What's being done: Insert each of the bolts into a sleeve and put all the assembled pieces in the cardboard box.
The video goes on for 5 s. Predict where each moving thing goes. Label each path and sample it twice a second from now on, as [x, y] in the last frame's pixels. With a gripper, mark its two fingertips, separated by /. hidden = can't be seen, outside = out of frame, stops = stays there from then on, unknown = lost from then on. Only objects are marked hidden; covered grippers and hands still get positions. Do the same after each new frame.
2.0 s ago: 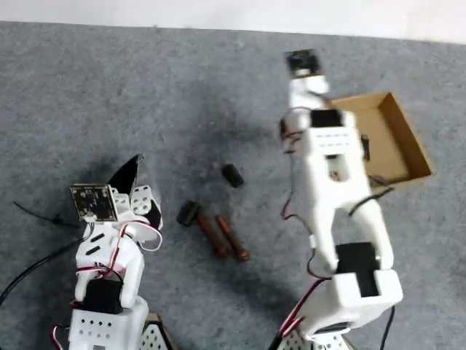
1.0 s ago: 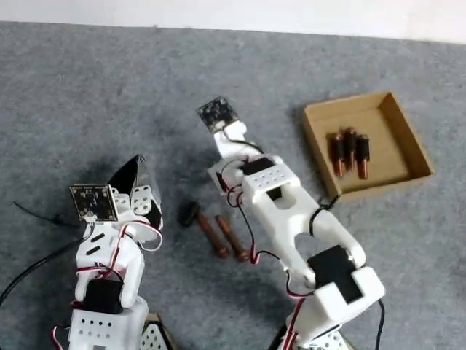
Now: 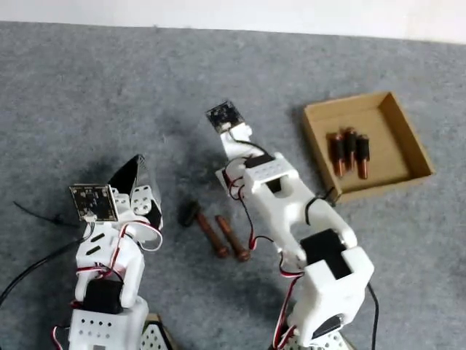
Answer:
black sleeve: hidden hidden hidden hidden [272, 185] [302, 183] [333, 183] [343, 184] stops
left gripper: [138, 155]/[142, 157] [138, 155]/[142, 157] [156, 168]/[160, 170] [173, 181]/[178, 183] [191, 195]/[195, 199] [205, 217]/[207, 223] [216, 232]/[212, 244] [227, 231]/[217, 246] [232, 229]/[218, 243] [231, 230]/[220, 240] [230, 230]/[222, 237]
right gripper: [231, 176]/[245, 168] [237, 176]/[251, 170] [245, 180]/[260, 174] [253, 183]/[268, 178] [265, 185]/[281, 181] [294, 181]/[310, 181] [325, 178]/[341, 183] [335, 180]/[352, 184] stops

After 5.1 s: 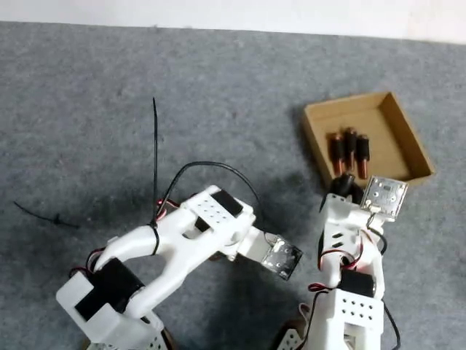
black sleeve: [345, 184] [344, 184] [326, 186] [266, 189] [252, 173] [244, 174] [239, 175] [238, 176] stops
copper bolt: hidden hidden hidden [207, 150] [197, 145] [194, 142] [194, 141] [198, 143] [202, 147] [206, 151] [210, 155]
left gripper: [229, 230]/[222, 236] [217, 190]/[217, 198] [207, 164]/[214, 170] [199, 146]/[209, 150] [192, 140]/[206, 142] [190, 139]/[204, 138] [189, 138]/[202, 135] [189, 140]/[199, 133] [192, 142]/[202, 136] [196, 146]/[206, 140] [200, 148]/[210, 143]
right gripper: [336, 180]/[353, 185] [335, 180]/[352, 185] [317, 183]/[334, 185] [258, 189]/[274, 183] [243, 172]/[259, 165] [235, 174]/[251, 166] [230, 175]/[246, 166] [229, 176]/[245, 166] stops

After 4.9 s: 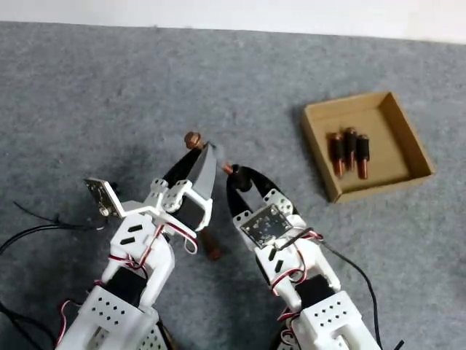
black sleeve: [240, 178] [237, 180] [234, 183] [238, 183] [247, 178] [258, 174] [280, 173] [306, 173] [328, 174] hidden hidden
copper bolt: [210, 155] [212, 156] [219, 168] [237, 181] [248, 180] [260, 176] [281, 175] [308, 175] [332, 171] [341, 153] hidden
left gripper: [199, 148]/[210, 143] [201, 149]/[211, 144] [208, 160]/[219, 155] [214, 167]/[244, 169] [188, 157]/[222, 148] [173, 158]/[212, 153] [168, 166]/[210, 166] [160, 170]/[203, 169] [154, 174]/[197, 171] stops
right gripper: [230, 179]/[245, 168] [227, 180]/[243, 170] [225, 185]/[240, 172] [229, 187]/[246, 172] [237, 179]/[254, 167] [248, 172]/[265, 163] [270, 170]/[287, 163] [297, 169]/[315, 167] [320, 166]/[339, 168] [331, 153]/[348, 156] [334, 148]/[355, 153]

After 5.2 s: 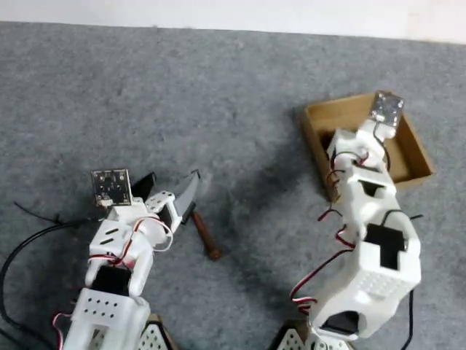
left gripper: [154, 174]/[197, 171] [142, 174]/[184, 167] [114, 176]/[154, 159] [97, 178]/[134, 156] [92, 179]/[127, 154] stops
right gripper: [333, 149]/[358, 155] [282, 159]/[310, 158] [210, 188]/[236, 177] [177, 210]/[200, 194] [176, 218]/[199, 202] [181, 218]/[204, 204] [178, 219]/[201, 205] [179, 212]/[202, 200] [180, 207]/[203, 196] [181, 206]/[204, 196] [176, 211]/[199, 200]

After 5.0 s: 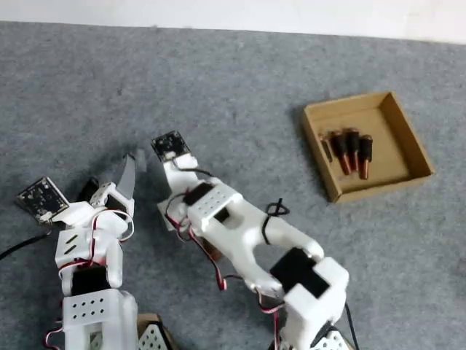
black sleeve: hidden hidden hidden [224, 179] [258, 178] [279, 185] [285, 188] stops
copper bolt: [207, 236] [207, 236] [207, 236] [207, 236] [207, 236] [207, 236] [207, 236] [207, 236] [205, 235] [194, 230] [184, 225]
left gripper: [94, 178]/[130, 154] [94, 178]/[130, 154] [94, 178]/[130, 154] [94, 178]/[130, 154] [114, 174]/[151, 158] [148, 189]/[195, 185] [167, 207]/[219, 205] [178, 218]/[228, 214] [186, 226]/[231, 220] [181, 224]/[212, 219] [177, 222]/[193, 218]
right gripper: [176, 211]/[199, 200] [178, 207]/[193, 199] [193, 192]/[208, 184] [216, 182]/[232, 176] [250, 181]/[266, 176] [270, 186]/[288, 183] [276, 189]/[294, 186] stops

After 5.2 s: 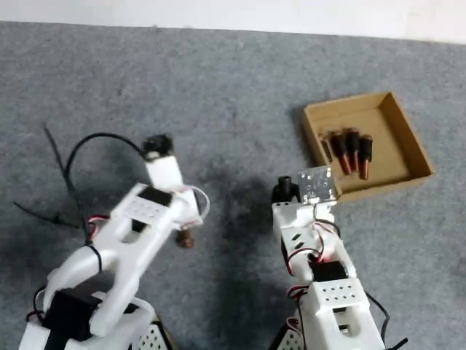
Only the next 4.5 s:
copper bolt: [180, 222] [148, 200] [129, 183] [127, 179] [129, 176] stops
left gripper: [175, 221]/[185, 218] [141, 201]/[148, 194] [124, 187]/[127, 177] [121, 183]/[125, 171] [119, 184]/[141, 177] [116, 186]/[166, 190] [118, 169]/[146, 193] [121, 160]/[135, 197] [132, 161]/[142, 196] [138, 162]/[148, 194]

